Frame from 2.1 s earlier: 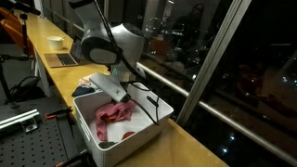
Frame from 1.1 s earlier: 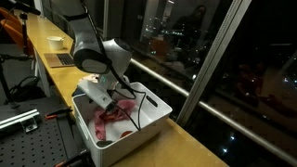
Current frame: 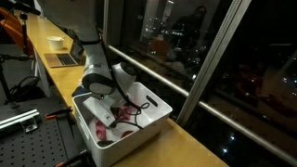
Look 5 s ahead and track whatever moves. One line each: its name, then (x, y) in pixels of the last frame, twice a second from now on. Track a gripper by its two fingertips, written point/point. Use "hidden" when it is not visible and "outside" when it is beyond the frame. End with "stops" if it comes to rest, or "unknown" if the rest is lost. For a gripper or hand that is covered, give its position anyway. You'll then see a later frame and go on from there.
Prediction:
pink cloth: (111, 118) (114, 120) (115, 118) (116, 101) (112, 73) (97, 73) (87, 76) (83, 82) (82, 85) stops
gripper: (107, 127)/(95, 116) (107, 125)/(102, 120) (111, 119)/(110, 118) (121, 87)/(120, 86) (113, 43)/(112, 43) (92, 16)/(91, 16) (103, 31)/(93, 31) (121, 65)/(103, 62) (119, 98)/(100, 95) (131, 110)/(110, 109) (141, 119)/(121, 119)

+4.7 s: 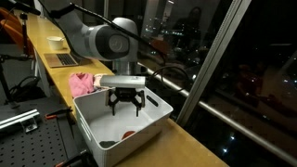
red plush radish with green leaves: (119, 141) (119, 141) (119, 141) (120, 139) (120, 116) (117, 79) (105, 53) (96, 57) (93, 69) (97, 74) (99, 79)
gripper: (137, 115)/(115, 115) (143, 123)/(124, 123) (141, 135)/(122, 135) (137, 139)/(127, 138) (134, 120)/(131, 120) (131, 73)/(128, 73) (115, 42)/(112, 42) (107, 55)/(105, 54) (106, 61)/(98, 58) (110, 63)/(95, 58) (112, 65)/(97, 63)

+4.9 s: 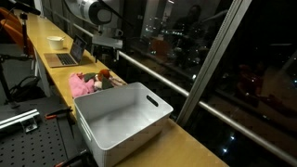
red plush radish with green leaves: (99, 79) (99, 79) (98, 80) (100, 81) (102, 81) (105, 82) (111, 84) (108, 117) (111, 124) stops
gripper: (112, 65)/(97, 63) (114, 68)/(100, 67) (116, 75)/(103, 74) (110, 80)/(100, 78) (110, 81)/(107, 80) (113, 77)/(112, 77) (120, 71)/(119, 70) (122, 69)/(115, 67) (123, 63)/(105, 58) (110, 53)/(92, 50) (111, 66)/(96, 66)

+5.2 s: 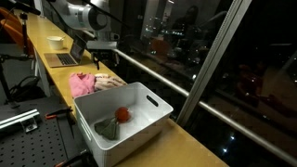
pink cloth: (82, 85) (82, 85) (84, 86) (86, 86) stops
peach garment: (104, 83) (104, 83) (105, 83) (107, 83) (109, 82) (115, 67) (128, 49) (141, 52) (131, 82) (122, 113) (118, 127)
gripper: (114, 69)/(100, 70) (112, 77)/(98, 75) (110, 88)/(97, 85) (112, 95)/(103, 92) (110, 90)/(108, 89) (112, 67)/(110, 66) (129, 37)/(126, 37) (144, 36)/(140, 36) (137, 64)/(132, 62) (138, 58)/(121, 55) (111, 49)/(94, 46)

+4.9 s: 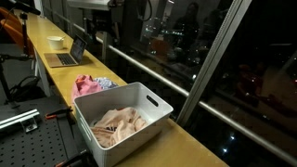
pink cloth: (86, 87) (86, 87) (86, 87) (86, 87) (86, 87) (86, 87) (89, 84) (92, 81) (94, 59) (106, 29) (122, 24)
lavender patterned garment: (105, 85) (105, 85) (105, 85) (105, 85) (105, 86) (106, 86) (108, 82) (109, 76) (113, 66) (132, 57) (149, 61)
light grey cloth: hidden hidden hidden hidden hidden hidden hidden hidden (98, 71) (111, 50) (126, 50)
gripper: (115, 47)/(97, 45) (101, 65)/(85, 63) (106, 75)/(92, 75) (106, 82)/(93, 81) (107, 89)/(93, 88) (106, 94)/(96, 93) (103, 84)/(101, 84) (104, 67)/(102, 67) (115, 39)/(113, 40) outside outside

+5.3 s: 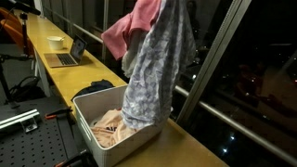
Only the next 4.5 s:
pink cloth: (130, 26) (123, 22) (115, 21) (117, 28) (119, 41) (109, 85) (103, 111) stops
lavender patterned garment: (158, 65) (149, 54) (138, 50) (140, 58) (141, 68) (138, 95) (137, 113) (136, 115) stops
light grey cloth: (134, 53) (127, 46) (119, 44) (120, 52) (121, 64) (115, 104) (112, 127) stops
gripper: outside outside outside (150, 3)/(147, 3) (151, 18)/(149, 18) (151, 30)/(143, 29) (151, 31)/(132, 29) (128, 47)/(111, 45) (115, 67)/(101, 66) (108, 70)/(95, 72)

